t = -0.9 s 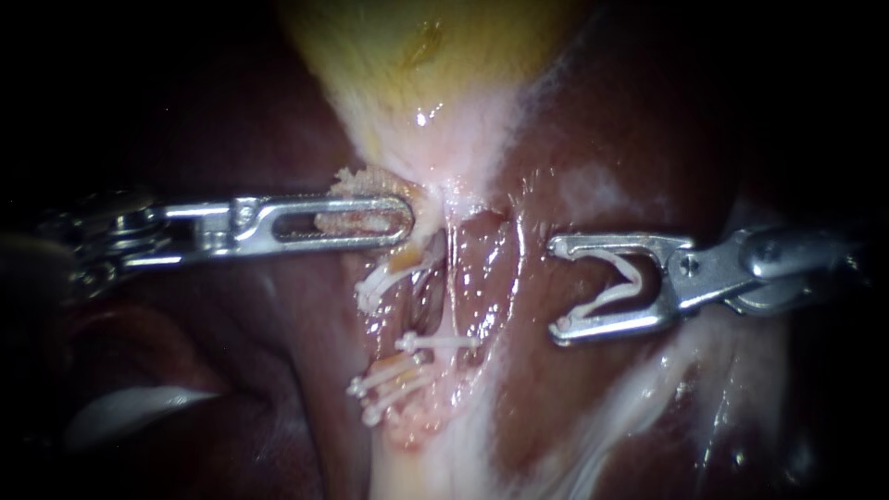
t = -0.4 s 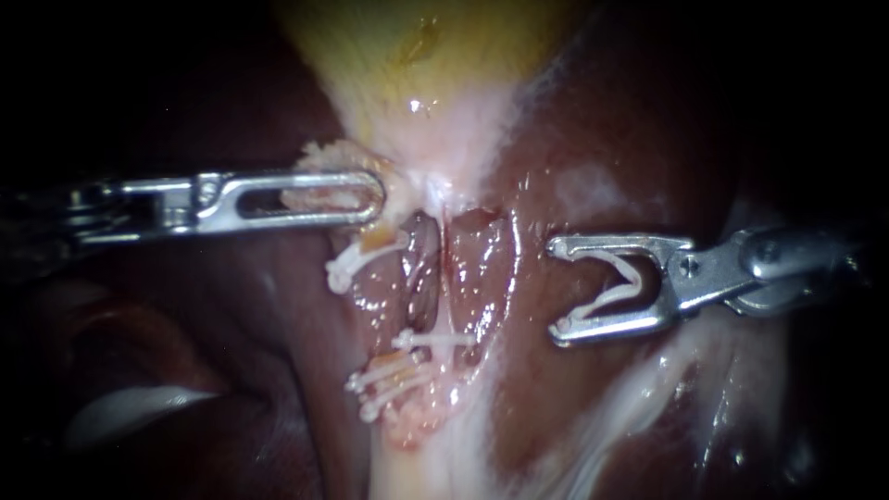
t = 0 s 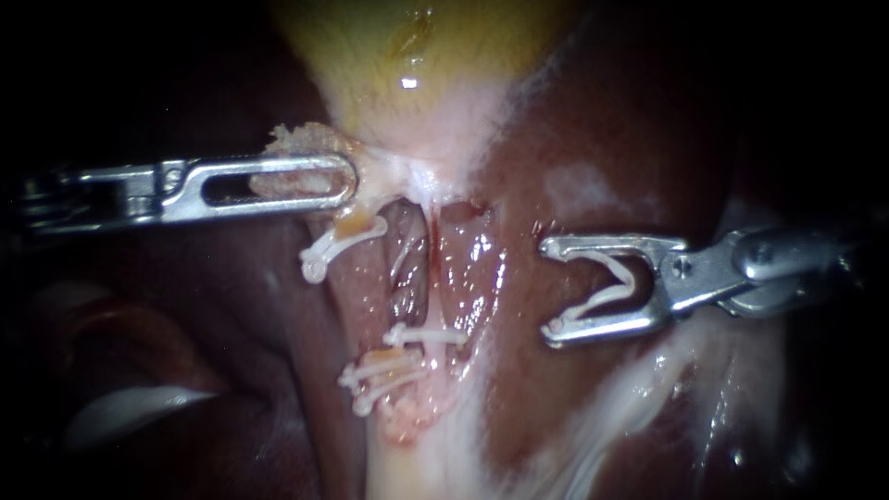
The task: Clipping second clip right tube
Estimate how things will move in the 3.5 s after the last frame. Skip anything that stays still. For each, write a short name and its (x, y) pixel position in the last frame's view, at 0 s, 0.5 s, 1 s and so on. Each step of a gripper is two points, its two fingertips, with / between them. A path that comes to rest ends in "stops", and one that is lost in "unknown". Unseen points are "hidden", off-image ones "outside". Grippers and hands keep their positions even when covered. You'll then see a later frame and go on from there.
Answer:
white surgical clip: (593, 290) (545, 290) (490, 295) (446, 309) (429, 319) (424, 344) (422, 356) (422, 356)
right gripper: (542, 246)/(543, 335) (501, 251)/(494, 329) (454, 267)/(438, 329) (411, 282)/(399, 341) (395, 292)/(382, 350) (382, 315)/(380, 377) (374, 326)/(378, 389) (375, 329)/(379, 385)

